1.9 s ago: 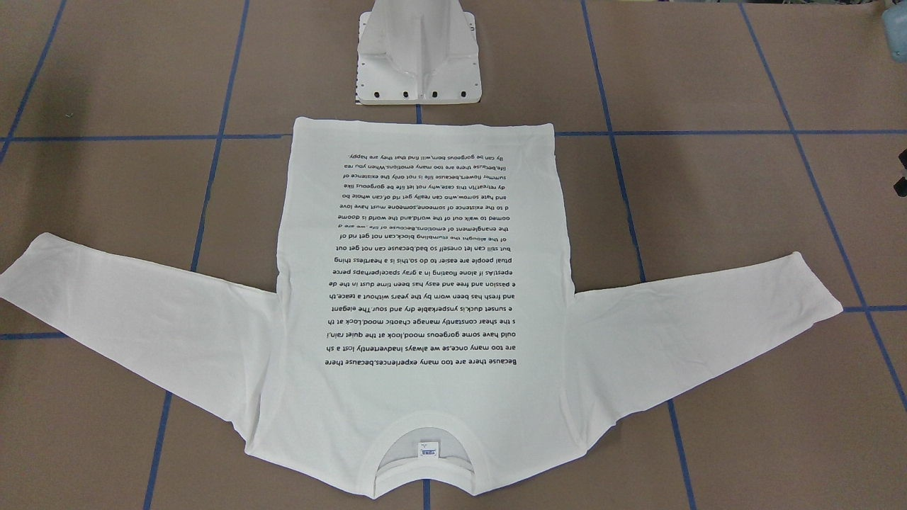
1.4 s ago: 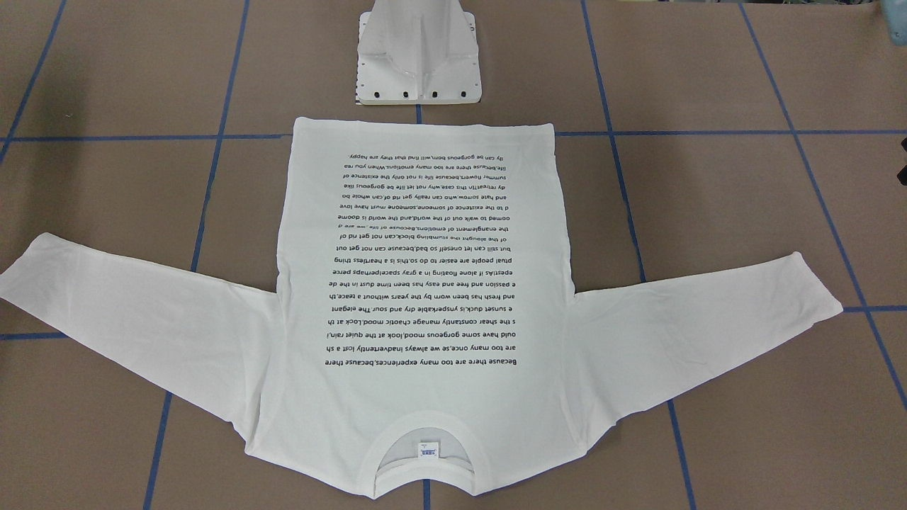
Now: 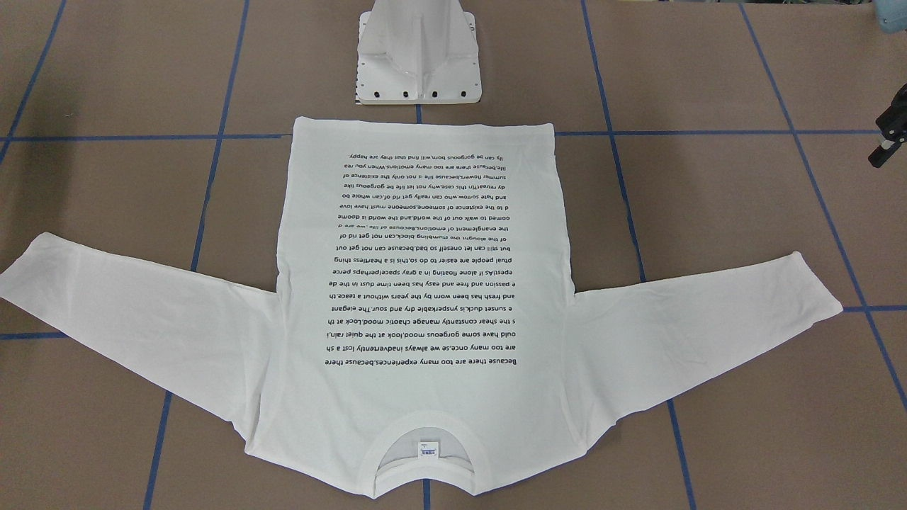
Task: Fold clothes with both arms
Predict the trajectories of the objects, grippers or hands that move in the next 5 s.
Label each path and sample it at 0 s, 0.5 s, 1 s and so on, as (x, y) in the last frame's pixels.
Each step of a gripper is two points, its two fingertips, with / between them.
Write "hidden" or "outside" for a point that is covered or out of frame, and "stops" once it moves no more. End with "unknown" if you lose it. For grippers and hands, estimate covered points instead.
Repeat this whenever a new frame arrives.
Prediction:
white long-sleeved shirt with black text: (422, 307) (422, 307) (422, 307) (422, 307) (422, 307) (422, 307) (423, 307) (425, 307) (437, 309) (455, 311) (462, 312)
robot's right gripper: outside outside (18, 279)/outside (21, 275)/outside (21, 274)/outside (19, 275)/outside (8, 279)/(8, 279) (33, 276)/(33, 276) (179, 272)/(179, 272) (369, 289)/(369, 289) (504, 288)/(504, 288)

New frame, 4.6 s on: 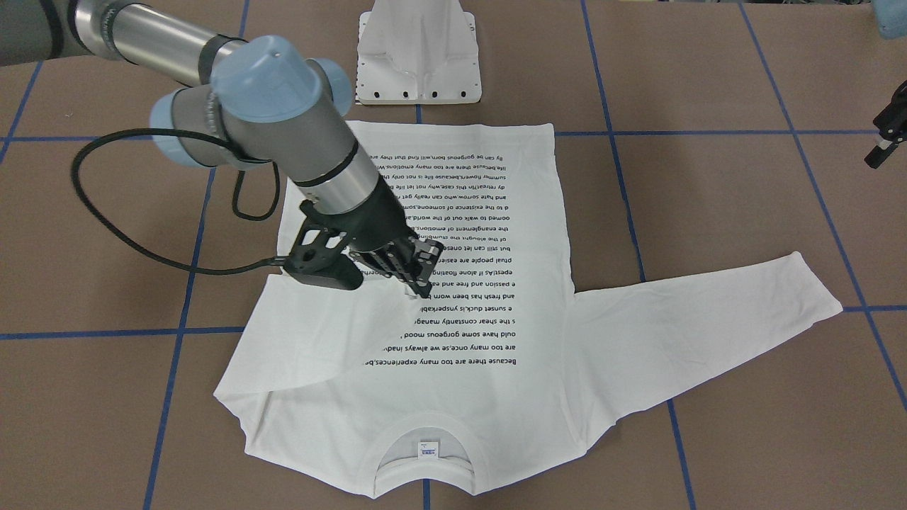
robot's left gripper: outside/(872, 167) outside/(873, 169) outside/(873, 179) outside/(865, 206) (877, 265)/(828, 253) (847, 288)/(803, 281) (844, 291)/(808, 287) (835, 291)/(805, 287) (820, 290)/(794, 286) (796, 286)/(795, 286) (739, 272)/(738, 272)
robot's right gripper: (422, 294)/(422, 294) (519, 287)/(519, 287) (539, 282)/(539, 282) (557, 273)/(539, 273) (590, 266)/(533, 263) (479, 279)/(426, 273) (435, 277)/(384, 271) (433, 276)/(381, 271) (428, 278)/(378, 272) (428, 278)/(377, 272) (373, 280)/(323, 276)

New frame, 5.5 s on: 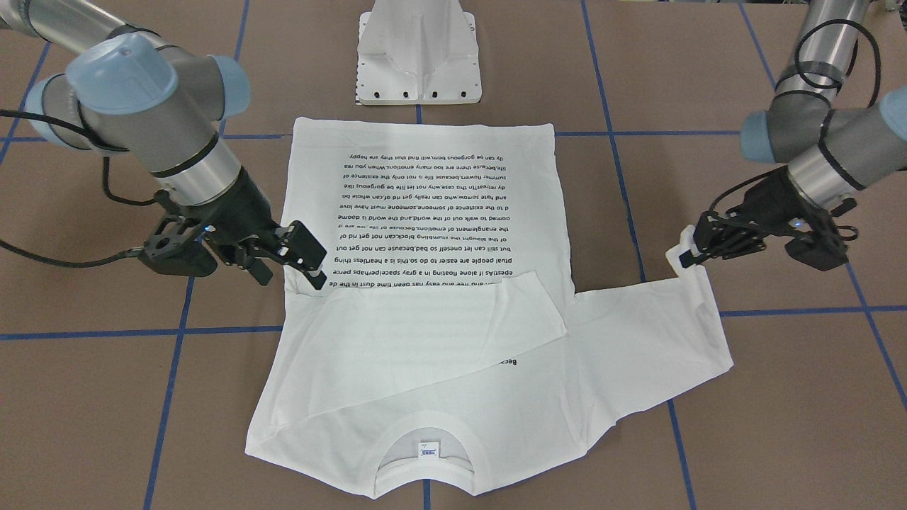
white long-sleeved shirt with black text: (451, 313) (425, 308) stops
robot's left gripper: (573, 261)/(573, 261) (398, 251)/(397, 250) (321, 257)/(319, 257) (311, 258)/(310, 258) (313, 254)/(285, 251) (386, 231)/(350, 221) (481, 234)/(446, 220) (546, 223)/(499, 205) (554, 220)/(507, 202) stops
robot's right gripper: (238, 298)/(187, 295) (178, 306)/(126, 302) (165, 310)/(113, 306) (164, 313)/(112, 308) (165, 312)/(113, 306) (243, 247)/(200, 239) (324, 164)/(288, 152) (323, 131)/(294, 119) (319, 130)/(293, 118) (313, 130)/(293, 120) (310, 129)/(291, 120)

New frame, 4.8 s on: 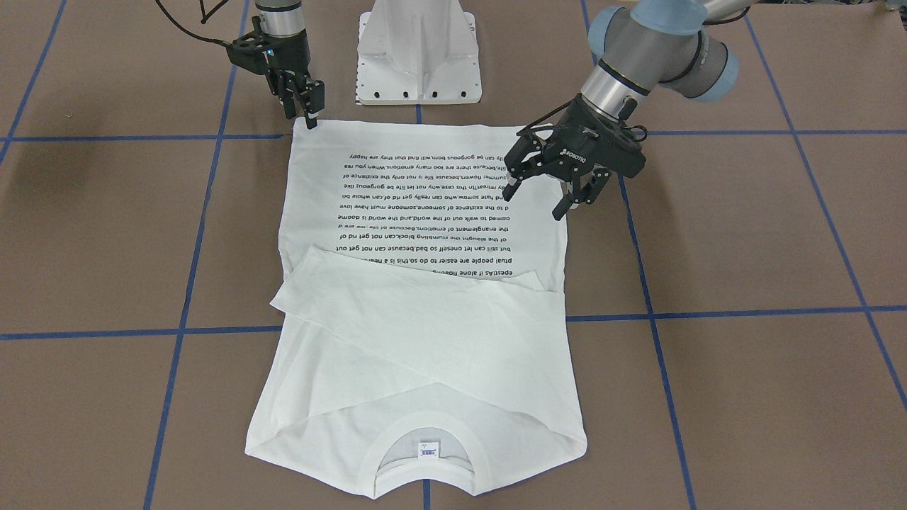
robot's left gripper: (552, 218)/(506, 200) (551, 217)/(505, 200) (551, 216)/(505, 199) (567, 201)/(524, 187) (567, 165)/(531, 163) (561, 141)/(530, 146) (562, 134)/(535, 139) (558, 131)/(533, 135) (553, 131)/(536, 134) (541, 129)/(540, 129) (523, 101)/(522, 101)
robot's right gripper: (311, 130)/(291, 120) (309, 129)/(291, 120) (304, 122)/(304, 122) (306, 117)/(306, 117) (301, 118)/(301, 118) (300, 118)/(300, 118) (300, 118)/(300, 117) (300, 117)/(300, 117) (300, 117)/(300, 117) (301, 116)/(301, 116) (295, 105)/(295, 104)

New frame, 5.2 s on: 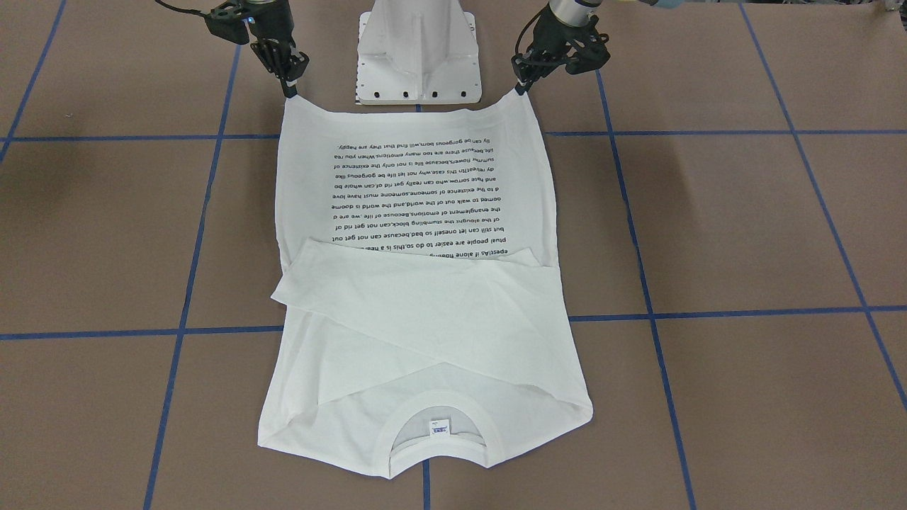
white long-sleeved shirt with black text: (422, 290) (422, 289) (421, 288) (422, 311) (423, 340) (424, 347) stops
robot's left gripper: (519, 93)/(518, 94) (516, 84)/(515, 84) (544, 121)/(543, 121) (560, 212)/(558, 212) (590, 296)/(588, 296) (598, 342)/(597, 342) (595, 364)/(594, 364) (593, 374)/(591, 374) (610, 383)/(601, 384) (647, 400)/(626, 404) (659, 406)/(638, 411)
robot's right gripper: (292, 98)/(291, 98) (283, 93)/(283, 93) (288, 123)/(288, 123) (279, 200)/(279, 200) (242, 281)/(242, 281) (249, 359)/(249, 359) (250, 392)/(250, 392) (252, 394)/(252, 393) (261, 398)/(255, 393) (271, 384)/(253, 371) (277, 294)/(254, 279)

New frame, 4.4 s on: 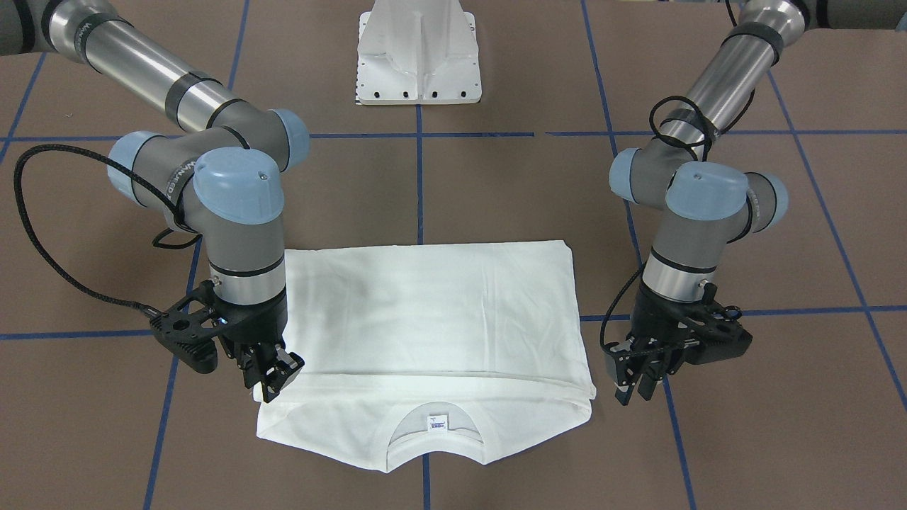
white long-sleeved shirt with black text: (427, 350) (427, 350) (427, 350) (427, 350) (423, 342) (399, 294) (376, 247) (366, 225) (361, 212) (356, 200) (356, 200)
robot's left gripper: (641, 396)/(620, 401) (656, 405)/(635, 410) (665, 408)/(644, 413) (666, 407)/(645, 412) (666, 405)/(644, 410) (662, 402)/(641, 406) (619, 351)/(599, 351) (596, 305)/(577, 304) (571, 234)/(550, 237) (516, 184)/(493, 191) (504, 178)/(481, 185)
robot's right gripper: (269, 398)/(253, 386) (271, 310)/(248, 296) (288, 270)/(266, 254) (294, 261)/(273, 246) (288, 262)/(283, 258) (287, 221)/(286, 221) (319, 117)/(319, 117) (313, 69)/(312, 69) (314, 73)/(286, 62) (290, 139)/(255, 126) (268, 187)/(233, 172)

